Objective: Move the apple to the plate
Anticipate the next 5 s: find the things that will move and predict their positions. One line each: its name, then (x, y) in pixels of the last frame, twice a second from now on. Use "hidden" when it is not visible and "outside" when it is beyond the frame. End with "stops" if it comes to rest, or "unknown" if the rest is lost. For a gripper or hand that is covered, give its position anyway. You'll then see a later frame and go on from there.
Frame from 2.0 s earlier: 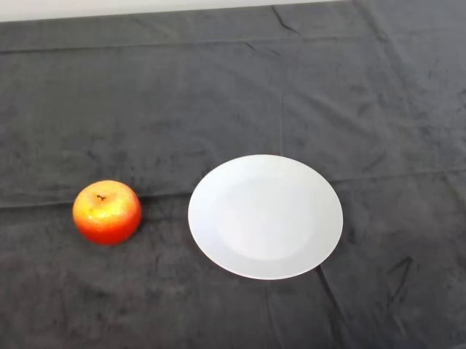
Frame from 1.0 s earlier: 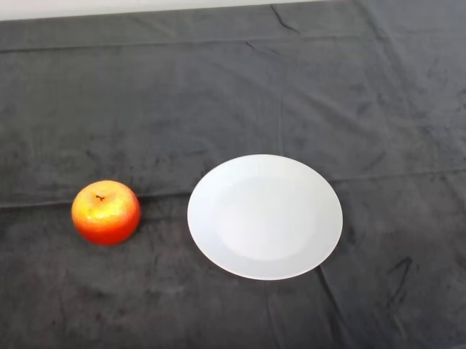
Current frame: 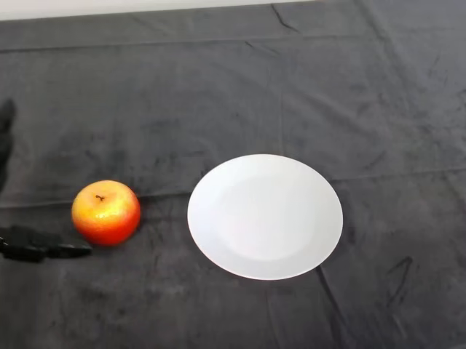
red and yellow apple: (106, 212) (106, 212) (106, 212) (106, 212) (106, 212) (116, 212) (117, 211) (143, 191) (168, 180) (208, 164) (242, 170)
robot's left hand: (47, 194) (76, 211) (76, 226) (83, 194) (98, 206) (133, 219) (135, 219) (161, 199) (188, 194) (225, 178) (259, 189)

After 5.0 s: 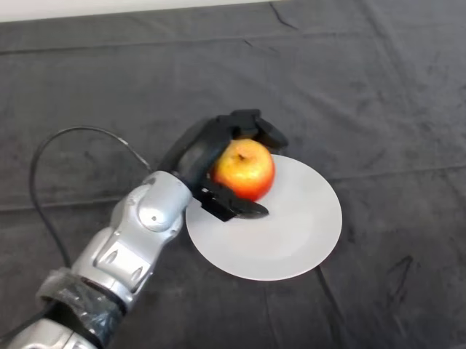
red and yellow apple: (242, 170) (273, 201) (281, 197) (276, 204) stops
robot's left hand: (259, 189) (285, 219) (294, 213) (293, 193) (271, 178) (209, 113) (101, 79) outside outside outside outside

